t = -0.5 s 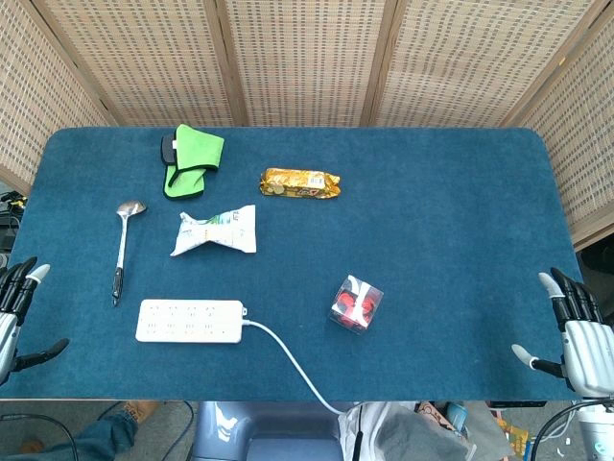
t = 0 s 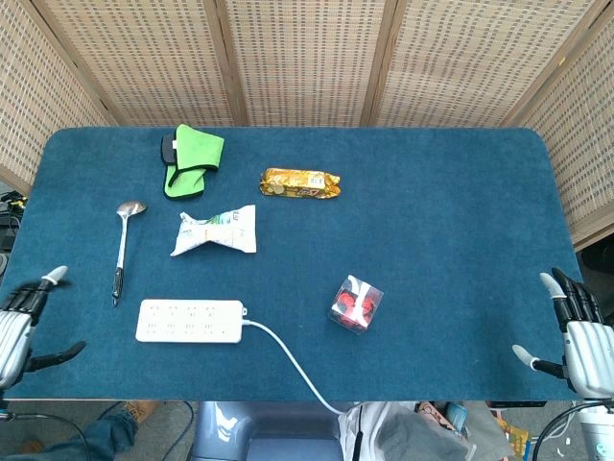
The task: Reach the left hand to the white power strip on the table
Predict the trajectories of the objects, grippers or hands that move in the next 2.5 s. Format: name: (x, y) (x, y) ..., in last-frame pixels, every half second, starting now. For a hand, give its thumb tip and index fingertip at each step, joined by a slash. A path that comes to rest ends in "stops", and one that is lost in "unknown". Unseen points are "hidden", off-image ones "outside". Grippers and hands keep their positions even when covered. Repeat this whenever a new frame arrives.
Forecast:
left robot hand: (84, 343)/(66, 268) (137, 346)/(167, 302) (191, 352)/(219, 316) (193, 352)/(220, 319) (196, 352)/(223, 320) (200, 351)/(225, 319)

